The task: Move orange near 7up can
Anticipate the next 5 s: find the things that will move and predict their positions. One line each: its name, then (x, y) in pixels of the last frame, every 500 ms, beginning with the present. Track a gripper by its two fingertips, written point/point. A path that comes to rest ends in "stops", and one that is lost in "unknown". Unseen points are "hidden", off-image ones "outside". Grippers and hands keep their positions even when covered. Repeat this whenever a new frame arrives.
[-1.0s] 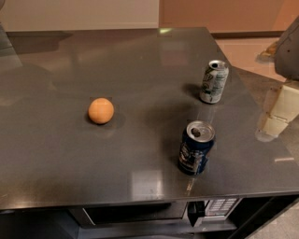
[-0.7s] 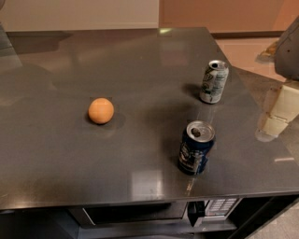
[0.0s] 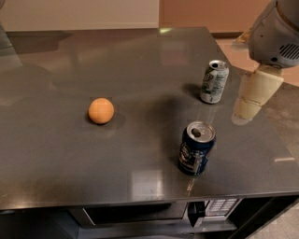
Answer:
orange: (101, 111) (101, 111) (101, 111) (101, 111) (101, 111) (101, 111) (101, 111) (101, 111) (101, 109) (112, 103) (122, 96)
robot gripper: (239, 121)/(235, 46) (209, 110)/(205, 41) (178, 106)/(174, 43) (151, 114)/(148, 55) (129, 123)/(127, 68) (116, 128)/(116, 78) (107, 130)/(107, 84) (103, 129)/(104, 90) (103, 121)/(103, 100) (114, 115)/(114, 93) (125, 108)/(124, 86)

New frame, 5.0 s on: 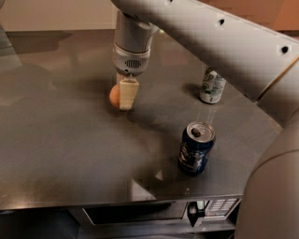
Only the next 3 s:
orange: (122, 96) (143, 92) (164, 88) (182, 84) (188, 84) (191, 84) (192, 84)
robot gripper: (125, 108)/(124, 86) (145, 103)/(144, 83) (166, 98)/(164, 79) (183, 94)/(181, 76) (189, 93)/(187, 75) (192, 93)/(190, 74) (193, 96)/(191, 71)

